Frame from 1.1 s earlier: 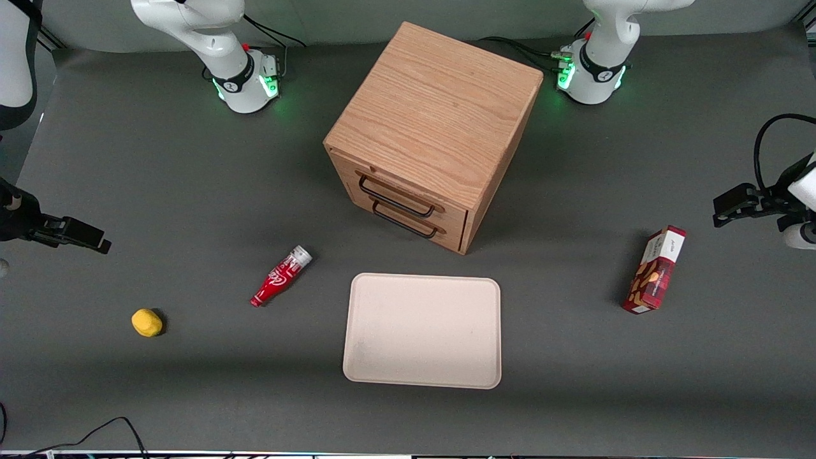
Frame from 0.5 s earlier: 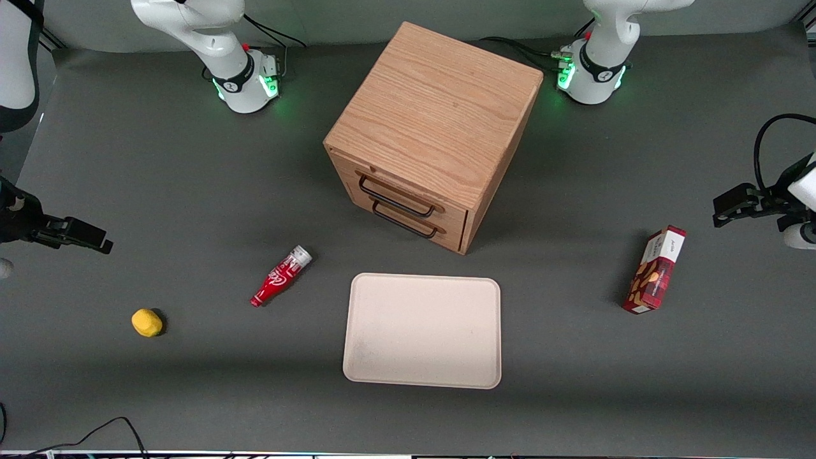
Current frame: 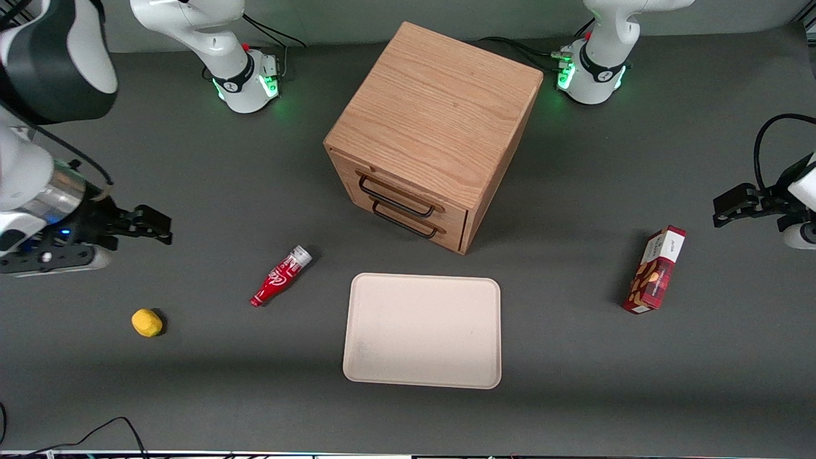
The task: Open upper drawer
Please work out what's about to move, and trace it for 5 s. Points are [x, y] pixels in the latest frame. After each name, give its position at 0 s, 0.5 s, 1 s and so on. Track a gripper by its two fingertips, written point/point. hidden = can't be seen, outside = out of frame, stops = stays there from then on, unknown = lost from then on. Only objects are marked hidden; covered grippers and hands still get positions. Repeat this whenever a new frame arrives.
wooden upper drawer with black handle: [426, 139] [426, 139] [426, 139] [426, 139] [426, 139] [425, 142] [409, 171] [394, 200] [384, 217] [377, 232] [375, 236]
gripper: [121, 246]/[171, 240] [226, 225]/[270, 204] [302, 225]/[333, 191] [364, 226]/[387, 189] [381, 239]/[401, 203] [384, 244]/[401, 206] [364, 278]/[382, 240] [333, 317]/[355, 279] [321, 326]/[345, 288] [307, 343]/[334, 305] [304, 344]/[335, 305]

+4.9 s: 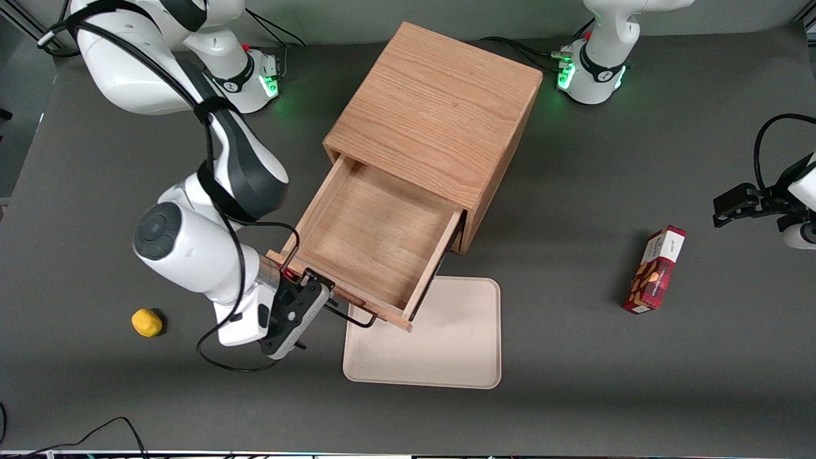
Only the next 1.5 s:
gripper: [305, 345]/[334, 306] [257, 292]/[302, 262] [150, 246]/[202, 238] [84, 224]/[127, 228]

